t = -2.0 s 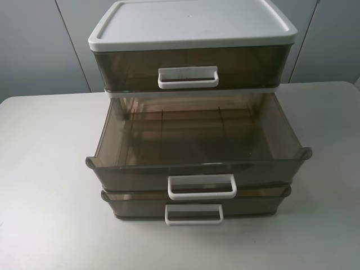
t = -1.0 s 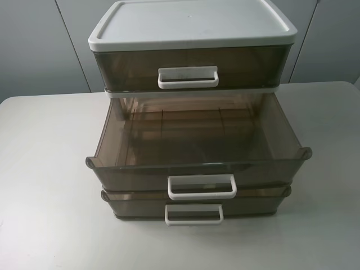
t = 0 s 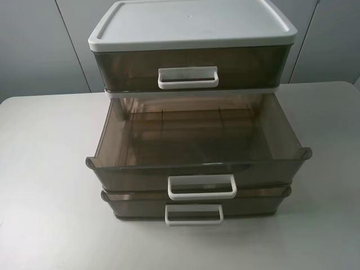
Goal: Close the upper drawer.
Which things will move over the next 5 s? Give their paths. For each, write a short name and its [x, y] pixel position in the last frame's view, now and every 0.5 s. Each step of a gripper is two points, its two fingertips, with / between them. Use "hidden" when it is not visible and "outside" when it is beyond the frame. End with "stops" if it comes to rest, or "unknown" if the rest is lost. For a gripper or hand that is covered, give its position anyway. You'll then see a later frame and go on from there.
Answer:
translucent brown drawer with white handle: [197, 143] [197, 143] [197, 143] [197, 143] [198, 143] [198, 140] [197, 137] [195, 131] [193, 126] [192, 122] [192, 118]
black robot gripper: outside [246, 100]/[286, 49] [195, 201]/[212, 125] [200, 251]/[198, 174] [194, 250]/[190, 177] [191, 243]/[189, 170] [188, 234]/[187, 162] [184, 222]/[183, 152] [181, 210]/[180, 142] [178, 197]/[178, 130] [181, 181]/[181, 118]

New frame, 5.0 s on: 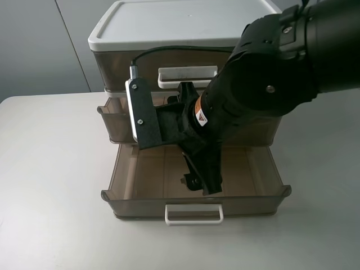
translucent brown drawer with white handle: [192, 118] [192, 118] [192, 118] [192, 118] [193, 115] [193, 112] [192, 110] stops
black robot gripper: [181, 181]/[181, 118] [182, 182]/[187, 117] [191, 211]/[194, 146] [200, 208]/[201, 145] [200, 192]/[202, 129] [197, 183]/[199, 121] [192, 177]/[195, 116] [192, 176]/[195, 114] [190, 174]/[194, 113] [213, 168]/[225, 104] [335, 186]/[352, 93]

